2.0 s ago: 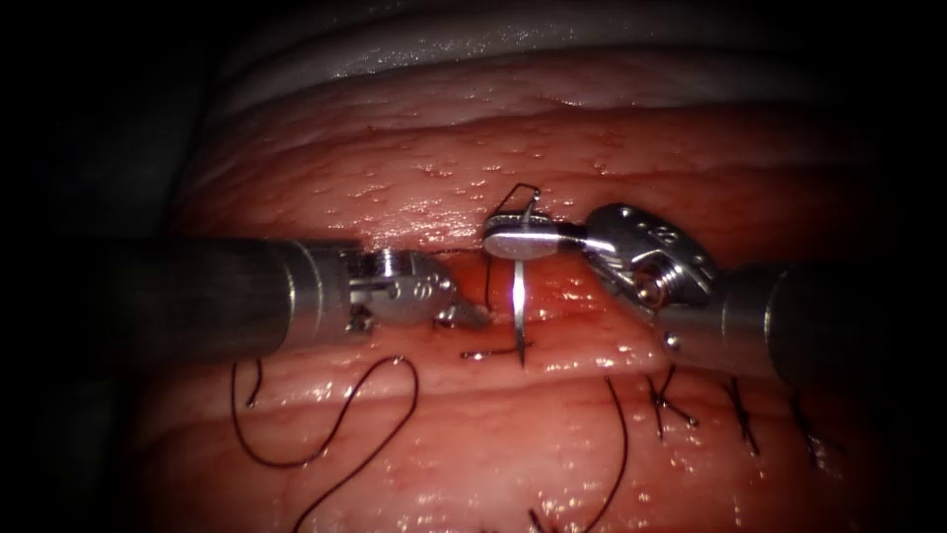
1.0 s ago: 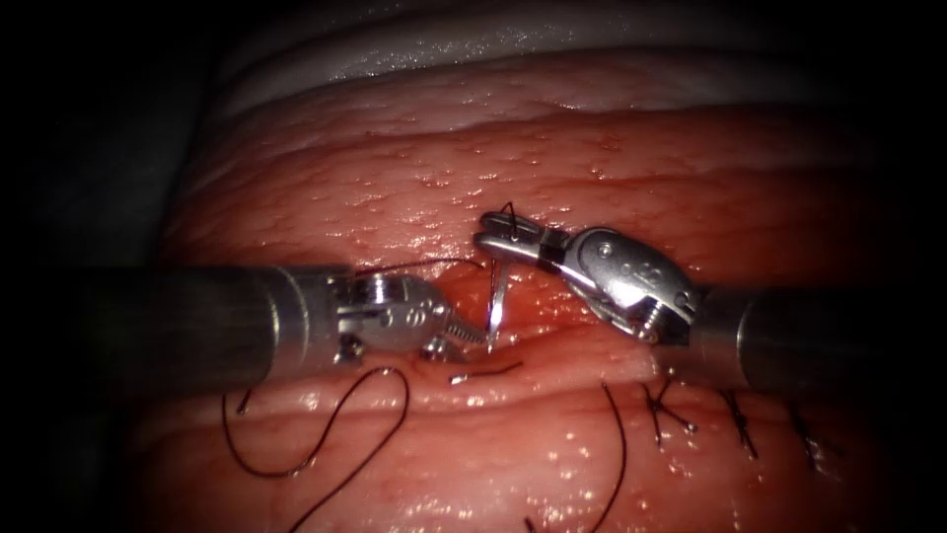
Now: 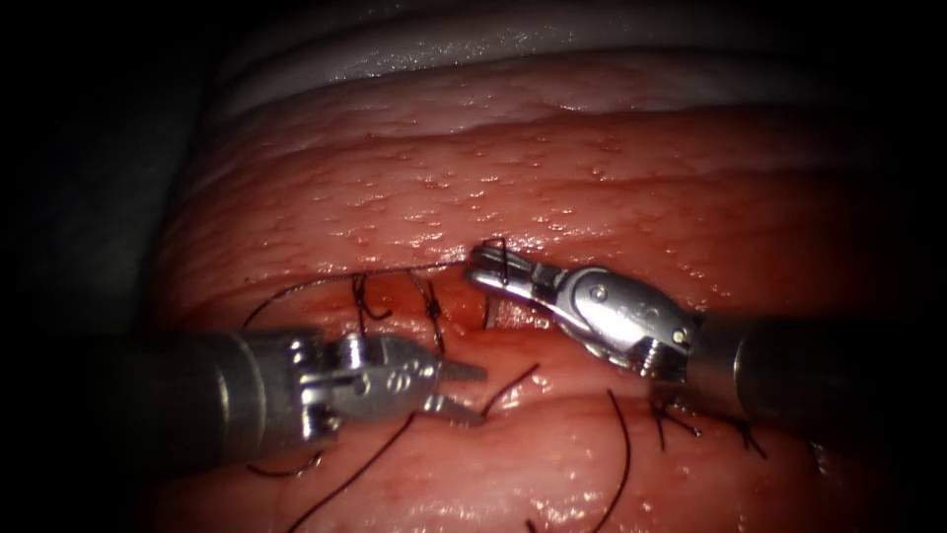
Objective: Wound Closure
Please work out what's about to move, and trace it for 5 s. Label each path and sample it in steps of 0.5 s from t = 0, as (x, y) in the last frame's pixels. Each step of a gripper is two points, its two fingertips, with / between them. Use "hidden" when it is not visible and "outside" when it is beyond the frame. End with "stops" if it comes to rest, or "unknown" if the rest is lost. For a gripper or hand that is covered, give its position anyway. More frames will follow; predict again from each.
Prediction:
curved suture needle: (493, 301) (499, 301) (506, 301) (507, 308) (506, 318) (510, 335) (510, 351) (505, 372) (503, 373) (510, 329) (512, 301)
left gripper: (487, 375)/(482, 420) (498, 402)/(494, 441) (510, 430)/(505, 462) (507, 438)/(503, 468) (500, 442)/(498, 469) (505, 449)/(501, 471) (506, 461)/(502, 477) (503, 468)/(500, 479) (493, 452)/(491, 481) (500, 393)/(499, 459) (531, 343)/(529, 400)
right gripper: (471, 255)/(466, 274) (473, 247)/(469, 264) (476, 238)/(471, 255) (472, 249)/(470, 264) (467, 264)/(467, 279) (473, 289)/(471, 304) (473, 316)/(470, 330) (468, 348)/(465, 359) (467, 341)/(471, 354) (508, 281)/(522, 300) (561, 267)/(576, 285)

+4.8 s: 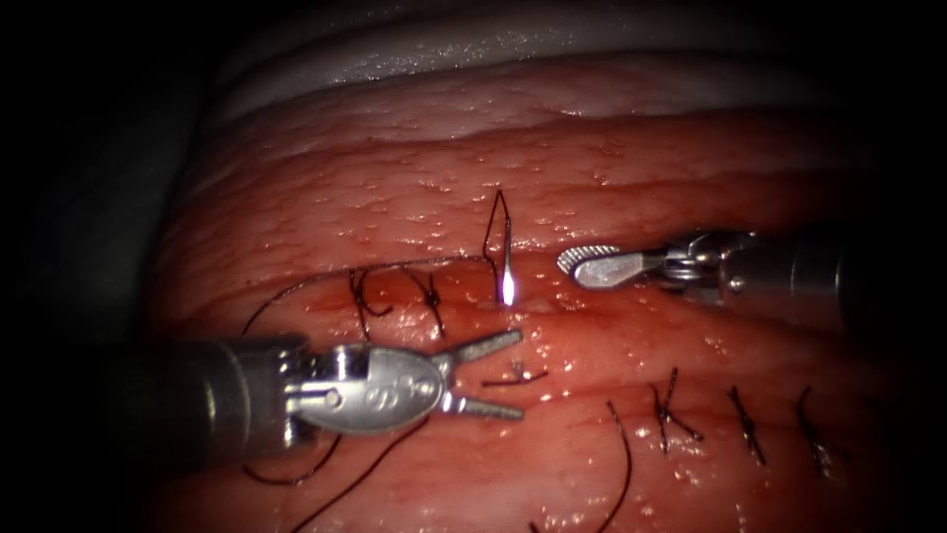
curved suture needle: (511, 301) (515, 301) (505, 308) (468, 303) (419, 309) (360, 245) (318, 271) (334, 335) (307, 375) (230, 388) (138, 321)
black suture thread: (343, 369) (346, 366) (348, 384) (349, 388) (352, 379) (356, 353) (355, 344) (353, 351) (353, 364) (342, 368) (312, 331)
left gripper: (522, 336)/(522, 415) (543, 354)/(540, 378) (531, 313)/(526, 333) (494, 287)/(487, 307) (428, 313)/(418, 345) (352, 299)/(350, 344) (323, 360)/(325, 406) (349, 439)/(351, 480) (316, 476)/(318, 505) (246, 490)/(247, 507) (157, 410)/(160, 444)
right gripper: (558, 261)/(574, 277) (565, 277)/(579, 296) (560, 295)/(576, 336) (519, 314)/(523, 387) (511, 305)/(502, 374) (512, 316)/(498, 389) (507, 303)/(495, 378) (491, 311)/(484, 362) (457, 417)/(454, 428) (433, 476)/(428, 506) (473, 357)/(462, 440)

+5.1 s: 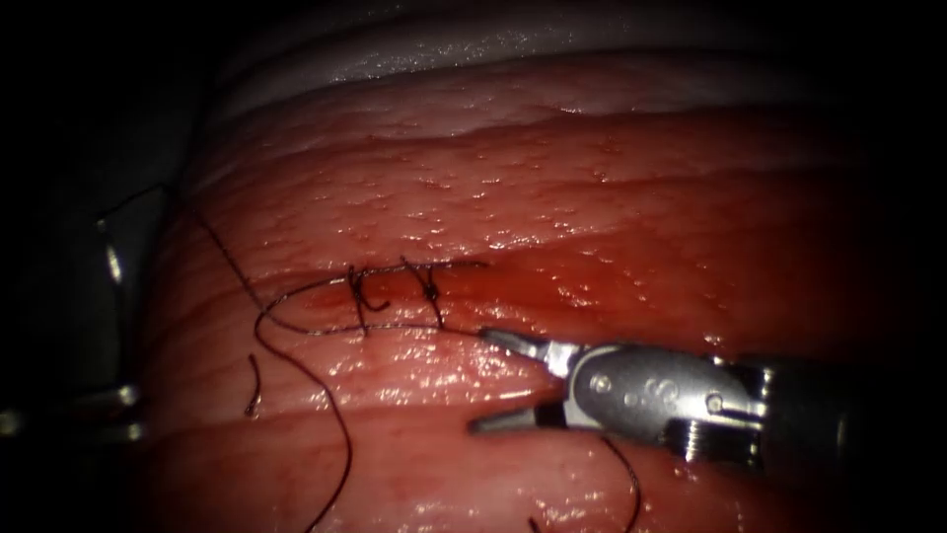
curved suture needle: (120, 308) (138, 283) (136, 329) (60, 265) (45, 238) (61, 236) (73, 234) (70, 238) (64, 232) (60, 225) (83, 212)
black suture thread: (306, 324) (305, 312) (303, 391) (300, 370) (300, 352) (308, 351) (320, 358) (293, 385) (303, 293) (323, 277) (358, 264)
left gripper: (139, 394)/(142, 431) (160, 355)/(163, 389) (163, 416)/(170, 450) (86, 321)/(94, 354) (70, 280)/(78, 311) (88, 277)/(96, 307) (102, 275)/(109, 306) (98, 278)/(105, 309) (90, 272)/(98, 302) (89, 265)/(95, 295) (114, 249)/(121, 278)
right gripper: (481, 333)/(469, 426) (484, 363)/(481, 376) outside (494, 375)/(484, 483) (507, 317)/(491, 412) (480, 369)/(467, 427) (422, 521)/(419, 531) outside (407, 478)/(402, 531) (485, 341)/(478, 428) (494, 345)/(490, 375)

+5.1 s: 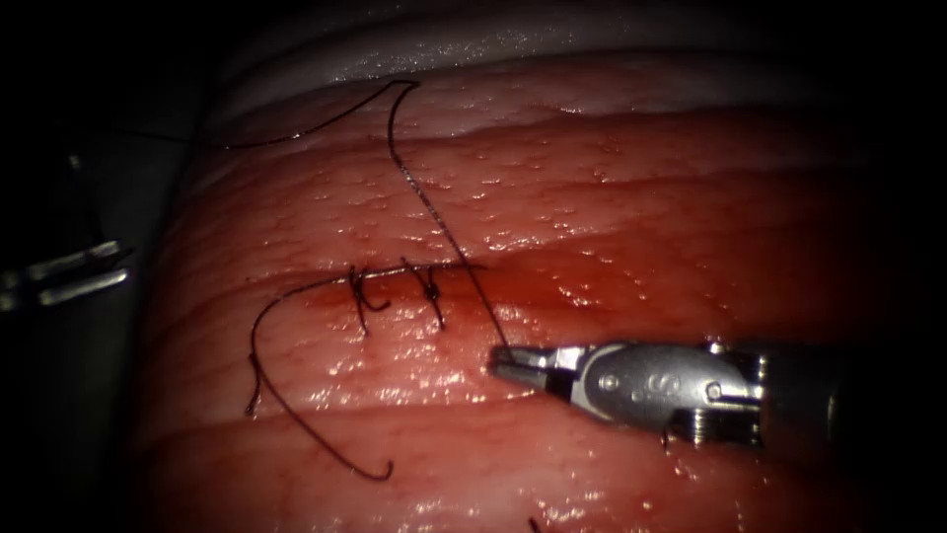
curved suture needle: (89, 209) (135, 150) (126, 147) (135, 147) (129, 146) (125, 145) (121, 145) (122, 145) (125, 147) stops
black suture thread: (365, 262) (312, 321) (272, 326) (287, 317) (323, 325) (310, 323) (284, 326) stops
left gripper: (120, 246)/(127, 274) (166, 181)/(173, 206) (157, 176)/(164, 201) (166, 176)/(172, 201) (162, 175)/(167, 200) (157, 174)/(163, 199) (152, 174)/(158, 199) (153, 176)/(159, 200) (156, 177)/(162, 202) (162, 178)/(168, 203) (164, 179)/(170, 204)
right gripper: (493, 352)/(490, 367) outside outside outside (523, 443)/(526, 512) (588, 356)/(584, 457) (574, 312)/(559, 412) (502, 311)/(490, 385) (475, 393)/(472, 410) (451, 453)/(447, 490) (601, 314)/(594, 416)

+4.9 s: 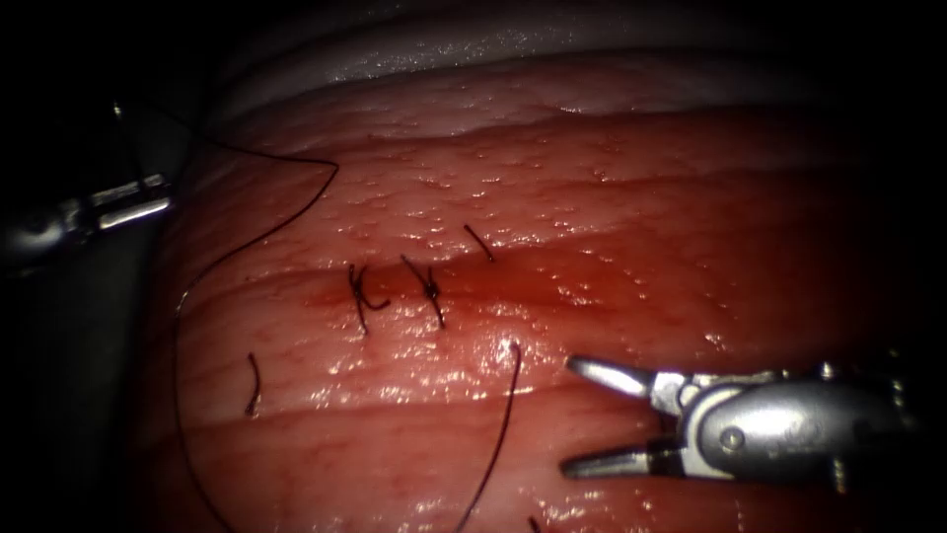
curved suture needle: (132, 148) (136, 149) (143, 150) (144, 151) (145, 152) (193, 131) (253, 106) (305, 96) (355, 106) (382, 132) (399, 152)
black suture thread: (278, 329) (282, 329) (283, 329) (285, 329) (286, 329) (293, 329) (301, 325) (303, 313) (312, 303) stops
left gripper: (163, 179)/(169, 204) (168, 179)/(176, 203) (174, 180)/(181, 205) (178, 182)/(184, 207) (179, 183)/(185, 208) (227, 161)/(232, 185) (291, 135)/(294, 157) (353, 126)/(356, 146) (409, 137)/(412, 154) (425, 143)/(434, 181) (410, 138)/(427, 217)
right gripper: (568, 363)/(562, 468) (613, 209)/(597, 294) (524, 161)/(494, 217) (482, 201)/(459, 255) (456, 240)/(449, 265) (461, 217)/(457, 231) (478, 176)/(474, 189) (496, 153)/(492, 166) (499, 136)/(494, 149) (513, 97)/(499, 121) (569, 77)/(537, 126)

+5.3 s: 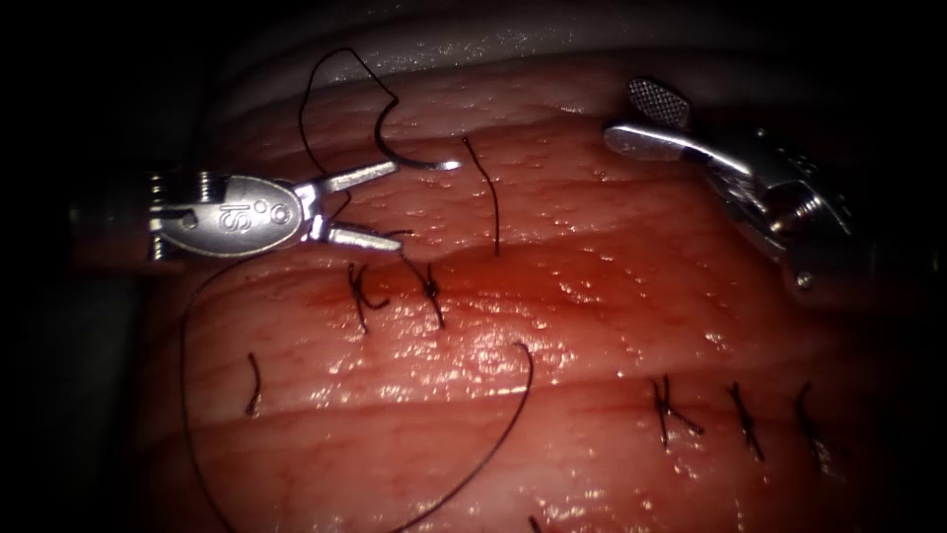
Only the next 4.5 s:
black suture thread: (317, 303) (315, 305) (314, 306) (314, 306) (314, 306) (323, 306) (350, 300) (382, 277) (390, 263) (404, 251)
left gripper: (398, 166)/(401, 246) (308, 236)/(308, 310) (218, 306)/(215, 375) (179, 325)/(167, 404) (189, 319)/(171, 411) (221, 314)/(210, 377) (274, 274)/(273, 294) (365, 168)/(365, 188) (398, 152)/(399, 171) (398, 182)/(398, 200)
right gripper: (632, 83)/(604, 136) (625, 111)/(604, 153) (618, 139)/(604, 170) (615, 147)/(602, 175) (615, 153)/(602, 181) (608, 168)/(598, 189) (578, 209)/(574, 222) (447, 286)/(444, 300) (312, 285)/(309, 300) (257, 230)/(254, 245)

